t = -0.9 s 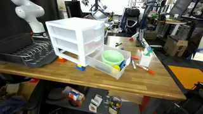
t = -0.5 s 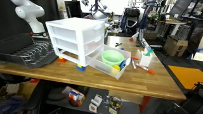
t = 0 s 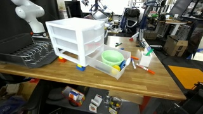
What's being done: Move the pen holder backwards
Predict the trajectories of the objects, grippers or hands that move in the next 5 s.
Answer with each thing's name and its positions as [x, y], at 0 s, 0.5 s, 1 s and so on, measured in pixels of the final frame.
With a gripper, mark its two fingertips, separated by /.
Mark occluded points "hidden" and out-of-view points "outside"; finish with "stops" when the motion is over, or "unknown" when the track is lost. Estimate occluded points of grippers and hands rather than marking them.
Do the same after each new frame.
black robot gripper: outside [156, 13]/[171, 17] [156, 19]/[173, 24] [156, 25]/[175, 30] [153, 34]/[171, 38] [149, 39]/[166, 44] [143, 44]/[159, 48] [139, 47]/[154, 51] [137, 49]/[150, 53] [134, 51]/[146, 56] [136, 54]/[145, 57]

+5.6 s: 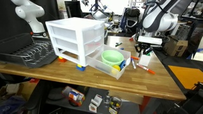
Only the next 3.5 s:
white pen holder: [145, 59] [153, 59] [162, 60] [164, 65] [157, 64] [156, 64] stops
green marker: [147, 56] [156, 56] [165, 56] [167, 61] [161, 61] [160, 61] stops
black robot gripper: [139, 57]/[143, 58] [148, 57]/[152, 59] [156, 57]/[161, 59] [160, 60]/[164, 62] [155, 60]/[158, 62] [152, 55]/[160, 58] [150, 51]/[162, 55] [148, 46]/[164, 51]

